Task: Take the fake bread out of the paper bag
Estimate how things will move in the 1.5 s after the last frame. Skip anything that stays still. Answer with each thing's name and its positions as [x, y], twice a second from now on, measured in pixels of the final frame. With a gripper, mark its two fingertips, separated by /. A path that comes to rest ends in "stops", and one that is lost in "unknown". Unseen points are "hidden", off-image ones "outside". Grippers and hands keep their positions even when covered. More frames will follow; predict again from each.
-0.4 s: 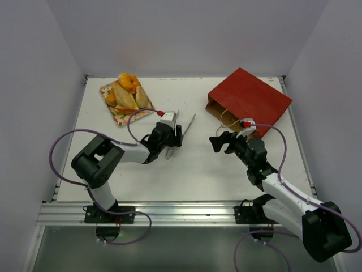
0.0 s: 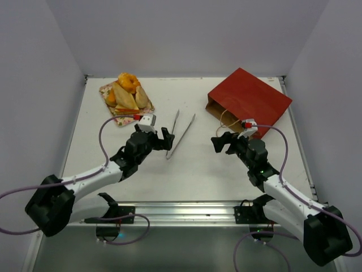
robot's left gripper: [156, 132]/[174, 135] [142, 142]/[160, 145] [138, 150]/[155, 152] [138, 152]/[156, 154]
robot's right gripper: [212, 138]/[228, 135] [220, 138]/[238, 137] [216, 144]/[232, 143] [216, 143]/[233, 141]

